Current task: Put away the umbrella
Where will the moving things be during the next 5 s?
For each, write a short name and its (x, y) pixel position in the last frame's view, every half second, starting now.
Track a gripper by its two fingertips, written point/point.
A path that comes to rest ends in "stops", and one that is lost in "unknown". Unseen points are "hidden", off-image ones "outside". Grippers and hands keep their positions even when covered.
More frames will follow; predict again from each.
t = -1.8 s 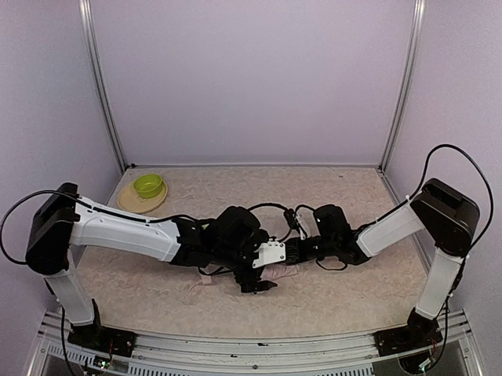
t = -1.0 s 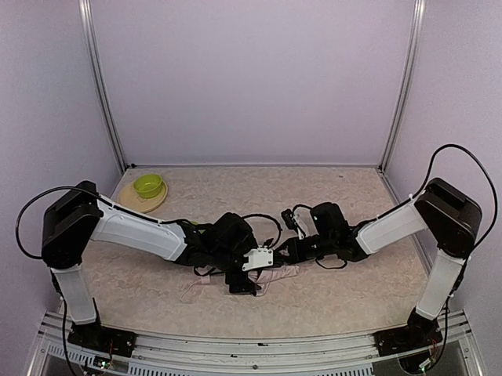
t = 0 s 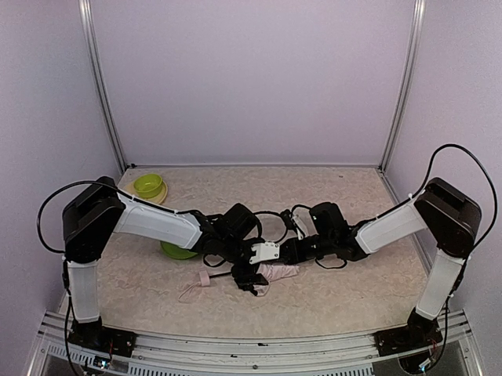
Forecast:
robot's left gripper: (267, 262)/(265, 285) (269, 267)/(269, 284) (269, 268)/(270, 285) (273, 275)/(271, 290) (272, 278)/(269, 291) (272, 279)/(269, 291) (271, 280)/(267, 291) (271, 281)/(268, 290) (271, 281)/(267, 290) (270, 282)/(267, 291) (263, 281)/(260, 290)
robot's right gripper: (273, 255)/(274, 255) (276, 255)/(276, 255) (271, 242)/(274, 241) (274, 243)/(282, 243) (302, 229)/(310, 222) (293, 256)/(299, 244) (287, 263)/(292, 250) (278, 262)/(280, 249) (273, 270)/(273, 257) (276, 257)/(276, 256) (281, 249)/(281, 249)

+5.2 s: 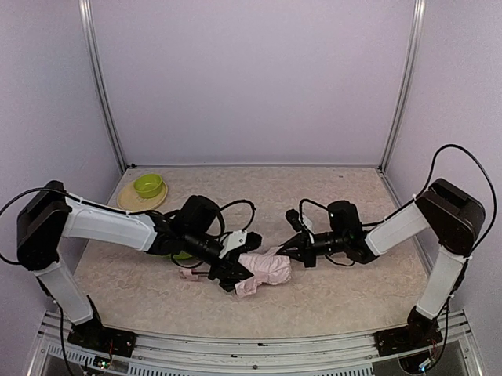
pink folding umbrella: (246, 271) (240, 241) (248, 250) (256, 260) (248, 256) (241, 251) (248, 257) (256, 264) (255, 263) (252, 255) (237, 203)
robot's left gripper: (256, 269)/(255, 278) (246, 231)/(248, 239) (250, 229)/(254, 236) (266, 251)/(270, 257) (263, 252)/(267, 257) (248, 240)/(252, 245) (263, 247)/(267, 253) (270, 256)/(272, 262) (271, 260)/(273, 267) (249, 251)/(252, 257) (236, 190)/(238, 197)
robot's right gripper: (279, 250)/(279, 250) (270, 247)/(270, 247) (267, 246)/(267, 246) (277, 265)/(278, 265) (278, 273)/(278, 273) (275, 272)/(276, 272) (269, 264)/(269, 264) (276, 261)/(276, 262) (274, 241)/(277, 243) (289, 193)/(298, 192) (268, 212)/(278, 190)

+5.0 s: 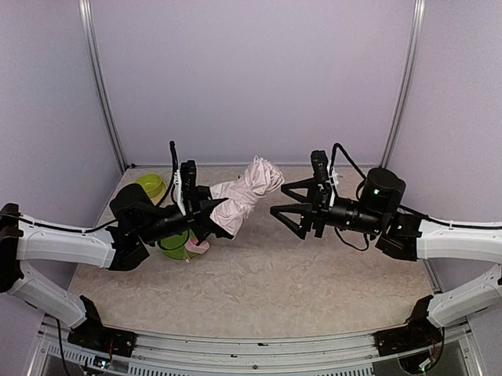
pink folding umbrella: (236, 204) (241, 202) (242, 203) (241, 202) (241, 198) (258, 202) (275, 201) (276, 203) (269, 240) (264, 241) (273, 255)
robot's left gripper: (237, 192)/(239, 199) (240, 196)/(242, 204) (240, 195)/(242, 203) (239, 192)/(240, 200) (238, 191)/(238, 198) (244, 187)/(250, 215) (232, 209)/(249, 240) (213, 196)/(233, 223) (214, 199)/(234, 226) (206, 195)/(229, 218) (203, 197)/(227, 218)
robot's right gripper: (271, 210)/(281, 189) (244, 203)/(246, 176) (241, 194)/(243, 167) (240, 196)/(244, 160) (235, 207)/(236, 171) (238, 191)/(239, 183) (269, 176)/(273, 169) (267, 210)/(271, 204) (265, 248)/(269, 242) (250, 230)/(252, 228) (260, 242)/(273, 244)

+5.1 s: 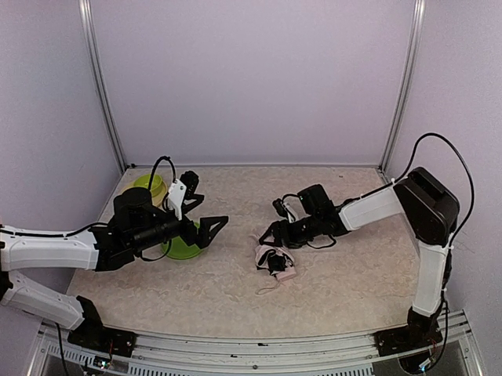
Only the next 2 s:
robot's left gripper: (203, 197)/(227, 218) (199, 197)/(223, 216) (131, 184)/(158, 183) (106, 207)/(133, 205) (109, 200)/(135, 198)
robot's right gripper: (261, 241)/(274, 243) (278, 209)/(297, 206) (369, 201)/(393, 201) (375, 212)/(402, 209) (370, 202)/(397, 197)

